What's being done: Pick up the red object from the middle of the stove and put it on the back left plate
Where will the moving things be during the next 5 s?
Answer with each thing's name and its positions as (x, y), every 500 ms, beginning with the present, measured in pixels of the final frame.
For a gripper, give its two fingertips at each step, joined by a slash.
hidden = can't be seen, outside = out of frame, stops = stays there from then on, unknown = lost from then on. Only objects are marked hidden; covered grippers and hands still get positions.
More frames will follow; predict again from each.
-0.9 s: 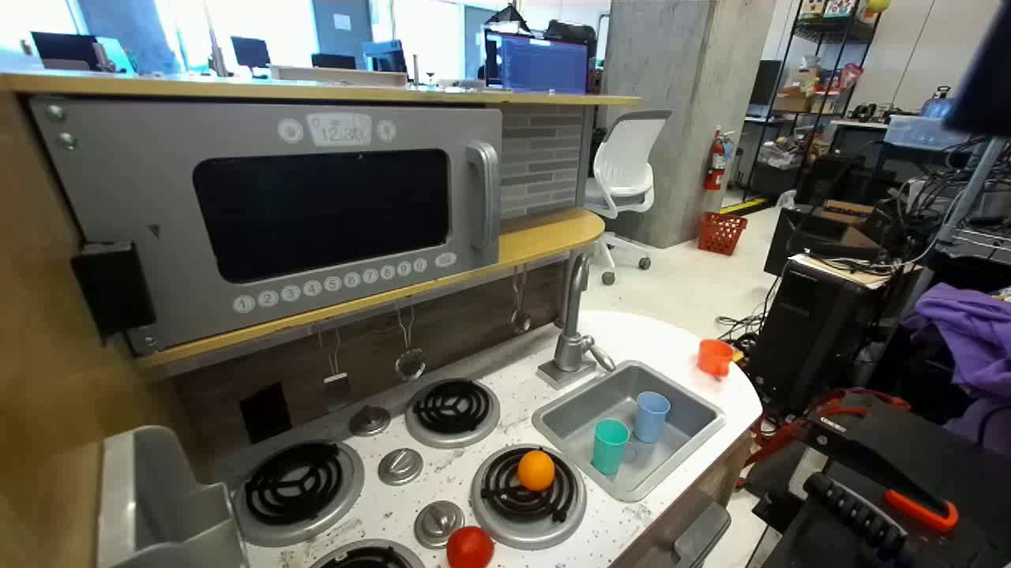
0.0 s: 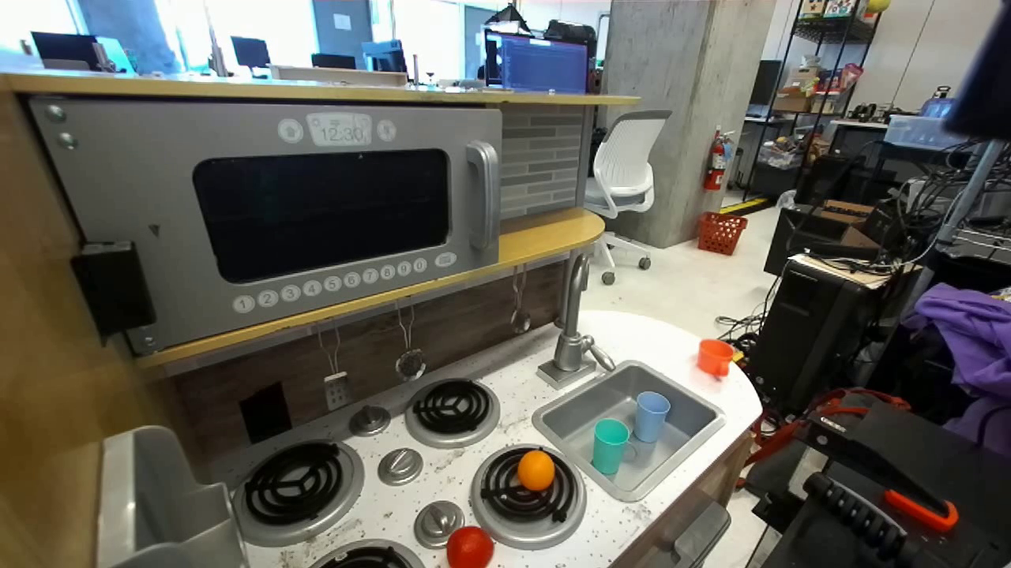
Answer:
gripper: (990, 122)/(1009, 131) (828, 70)/(746, 47) (680, 153)/(581, 166) (620, 274)/(542, 318) (581, 379)/(510, 438) (572, 433)/(510, 495) (543, 459)/(484, 524) (521, 474)/(463, 543) (508, 501)/outside (493, 528)/outside (481, 535)/outside

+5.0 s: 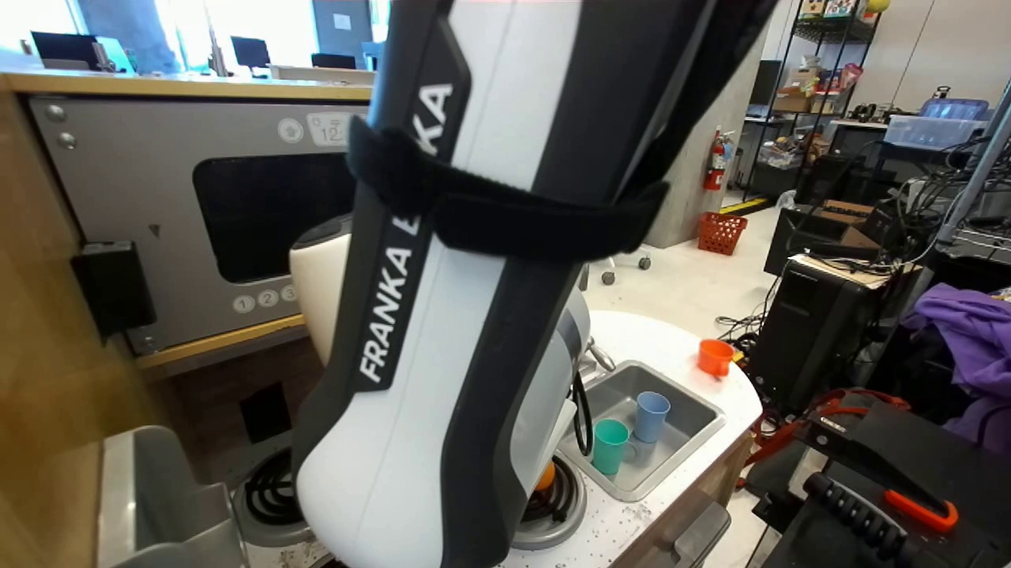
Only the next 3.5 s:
gripper: (481, 535)/outside (487, 546)/outside (464, 532)/outside (435, 547)/outside (391, 530)/outside (380, 565)/outside (376, 559)/outside (416, 516)/outside

